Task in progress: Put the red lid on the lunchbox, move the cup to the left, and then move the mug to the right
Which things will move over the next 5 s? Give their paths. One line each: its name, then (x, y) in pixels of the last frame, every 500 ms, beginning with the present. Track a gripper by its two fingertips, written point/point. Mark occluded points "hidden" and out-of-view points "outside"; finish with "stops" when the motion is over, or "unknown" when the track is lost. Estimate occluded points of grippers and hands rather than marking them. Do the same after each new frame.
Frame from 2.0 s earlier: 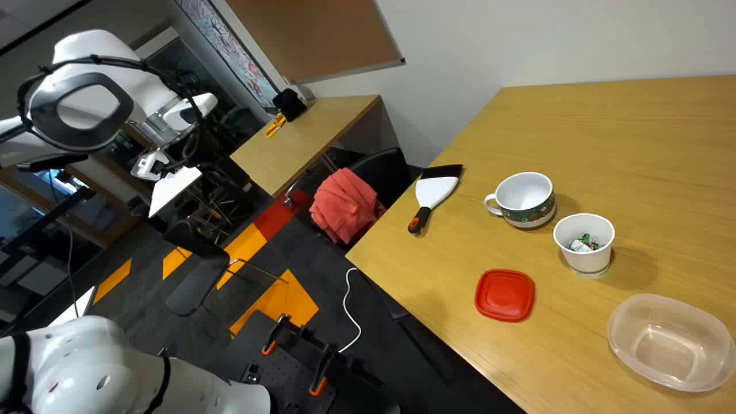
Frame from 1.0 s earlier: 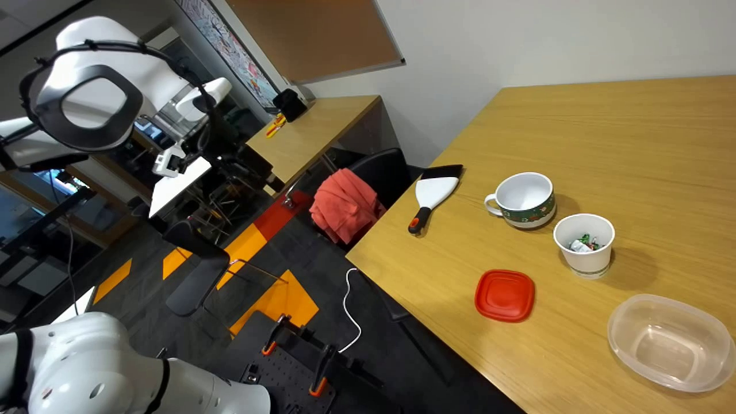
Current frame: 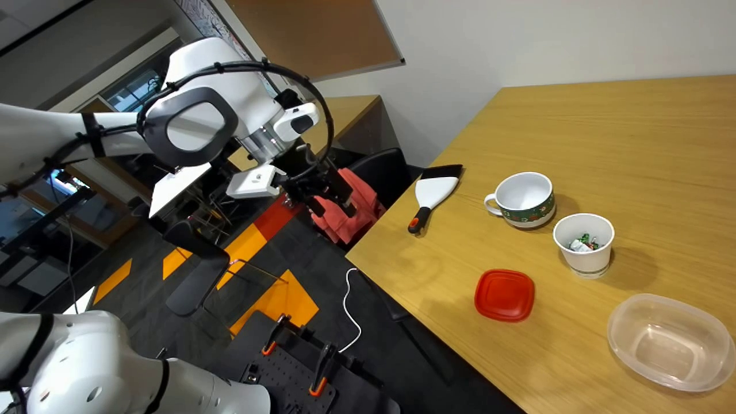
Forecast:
gripper: (353, 213)/(324, 214) (385, 233)/(356, 228) (432, 263)/(400, 256) (435, 265)/(404, 258) (451, 262)/(418, 257) (474, 271)/(437, 267) (482, 282)/(446, 276) (482, 272)/(447, 269) (478, 277)/(444, 273) (479, 285)/(445, 280) (477, 288)/(460, 285)

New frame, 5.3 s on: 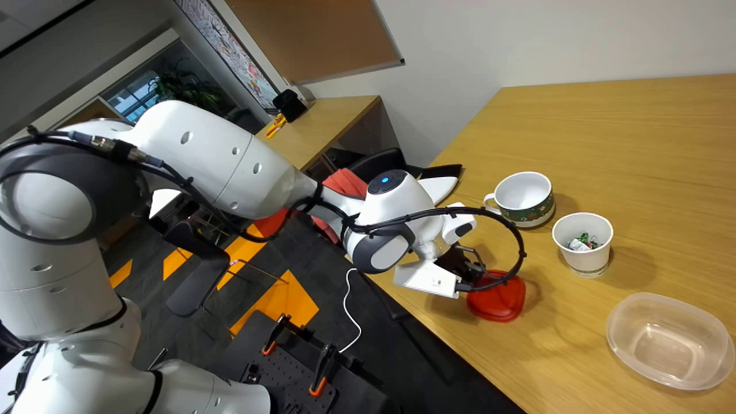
red lid: (496, 296) (515, 315) (534, 334) (567, 339) (609, 335) (652, 331) (670, 333) (677, 337) (684, 340) (678, 333) (673, 332)
gripper: (473, 288)/(470, 287) (480, 298)/(477, 297) (502, 317)/(499, 316) (538, 321)/(534, 318) (577, 299)/(573, 296) (610, 302)/(604, 299) (624, 300)/(618, 297) (626, 303)/(620, 300) (642, 319)/(636, 317) (636, 313)/(630, 311) (624, 315)/(617, 314)

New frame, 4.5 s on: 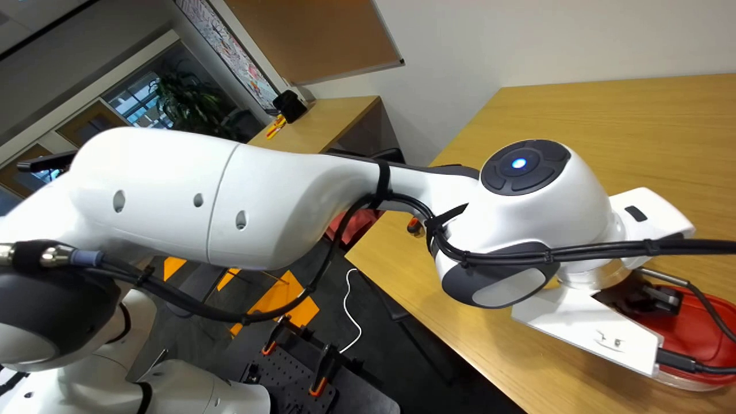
red lid: (679, 334) (674, 332) (659, 325) stops
gripper: (637, 314)/(630, 312) (625, 316)/(618, 314) (614, 310)/(597, 306) (608, 308)/(552, 294) (599, 274)/(533, 265) (572, 230)/(515, 235) (568, 232)/(514, 237) (573, 236)/(520, 240) (567, 233)/(516, 238) (570, 231)/(521, 236) (565, 237)/(541, 239)

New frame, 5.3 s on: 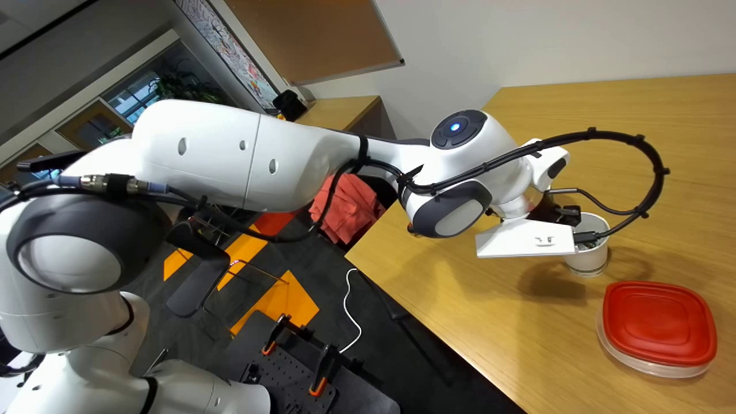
white paper cup: (584, 244) (576, 244) (527, 252) (487, 240) (447, 228) (443, 224) (443, 231) stops
gripper: (560, 239)/(552, 239) (553, 238)/(552, 239) (507, 246)/(506, 246) (455, 236)/(454, 237) (431, 229)/(430, 229) (427, 227)/(426, 228) (429, 229)/(425, 232) (436, 218)/(418, 234) (461, 178)/(429, 201) (519, 164)/(477, 178) (537, 187)/(498, 182)

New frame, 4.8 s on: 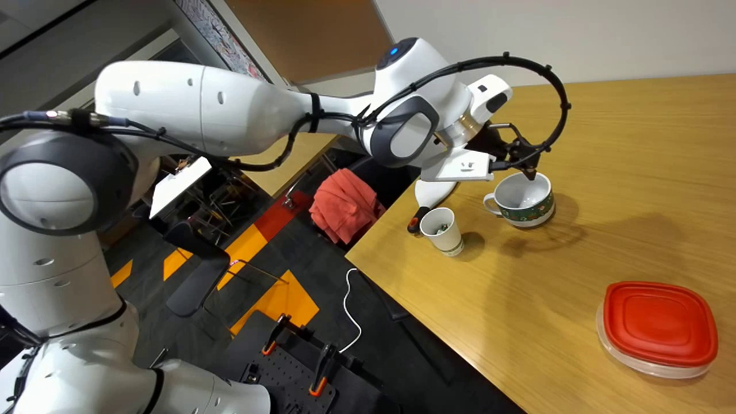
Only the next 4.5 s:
green and white mug: (523, 200) (523, 200) (523, 200) (524, 200) (529, 206) (534, 212) (572, 222) (591, 226) stops
gripper: (532, 175)/(491, 178) (540, 199)/(505, 188) (547, 216)/(515, 200) (548, 226)/(528, 215) (540, 218)/(537, 217) (558, 227)/(554, 224) (603, 248)/(599, 245) (615, 253)/(612, 249) (622, 242)/(610, 227) (632, 207)/(586, 181)

